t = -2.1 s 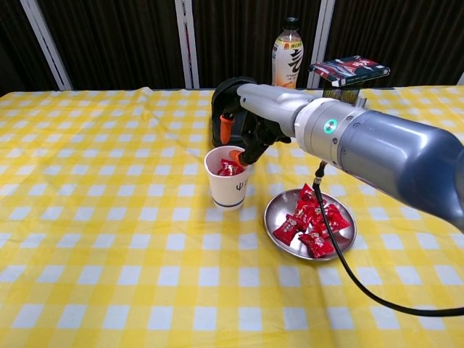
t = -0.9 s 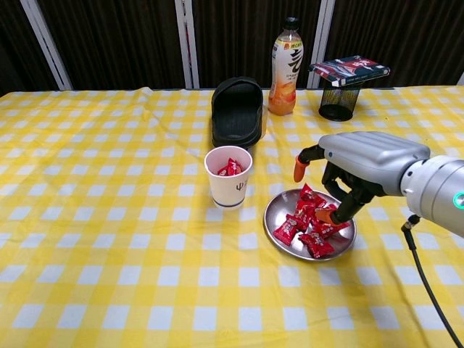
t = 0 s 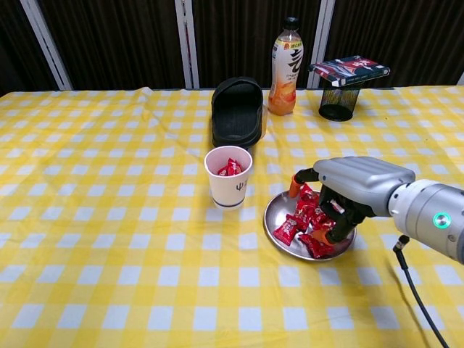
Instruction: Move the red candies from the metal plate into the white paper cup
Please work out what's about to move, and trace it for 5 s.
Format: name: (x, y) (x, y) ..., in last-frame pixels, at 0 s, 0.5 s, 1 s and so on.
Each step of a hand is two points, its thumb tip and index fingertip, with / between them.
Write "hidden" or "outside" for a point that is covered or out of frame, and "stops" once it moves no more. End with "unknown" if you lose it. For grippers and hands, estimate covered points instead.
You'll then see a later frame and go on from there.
red wrapped candy: (304, 215) (304, 218) (304, 220) (303, 217) (303, 222) (302, 228) (298, 221) (290, 190) (268, 146) (239, 148) (226, 154)
red wrapped candy: (316, 244) (316, 244) (316, 244) (314, 243) (316, 240) (314, 239) (309, 230) (301, 199) (278, 156) (248, 157) (234, 163)
red wrapped candy: (287, 231) (287, 232) (286, 233) (285, 231) (283, 229) (281, 230) (277, 227) stops
five-fingered robot hand: (312, 233)/(292, 196) (311, 236)/(296, 207) (312, 238)/(297, 211) (309, 236)/(294, 206) (312, 235)/(300, 213) (311, 235)/(302, 220) (306, 225)/(298, 212) (299, 194)/(291, 182) (275, 150)/(268, 139) (246, 151)/(239, 141) (232, 157)/(227, 148)

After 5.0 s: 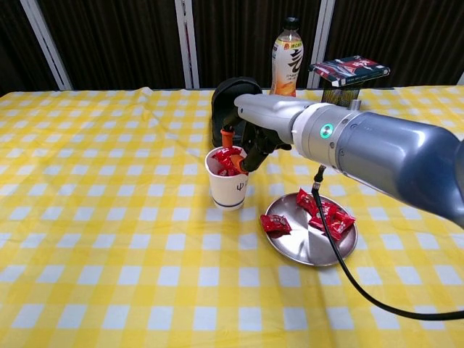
red wrapped candy: (226, 154) (227, 161) (219, 164) (215, 166) stops
red wrapped candy: (276, 224) (276, 224) (276, 224) (276, 224) (276, 224) (276, 224) (276, 224) (276, 224) (277, 226) (278, 223) (279, 190)
five-fingered robot hand: (232, 157)/(227, 148) (233, 164)/(228, 155) (227, 162)/(218, 147) (239, 161)/(224, 142) (284, 184)/(267, 162) (308, 225)/(289, 192) (298, 241)/(280, 205) (282, 239)/(270, 211) (276, 240)/(269, 217) (274, 231)/(272, 216) (274, 197)/(273, 184)

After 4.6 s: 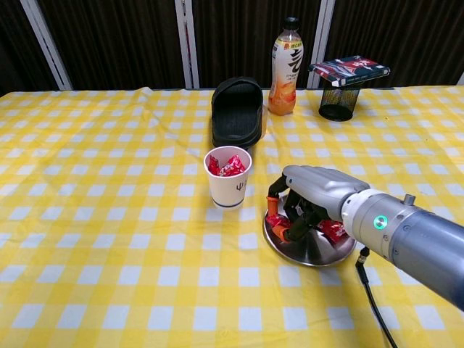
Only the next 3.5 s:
red wrapped candy: (278, 222) (280, 183) (254, 152) (234, 148) (229, 154) (223, 158) stops
five-fingered robot hand: (274, 228)/(273, 215) (274, 189)/(273, 177) (248, 159)/(248, 146) (229, 155)/(229, 142) (225, 161)/(223, 148) (226, 161)/(217, 132) (247, 135)/(231, 93) (417, 144)/(389, 62)

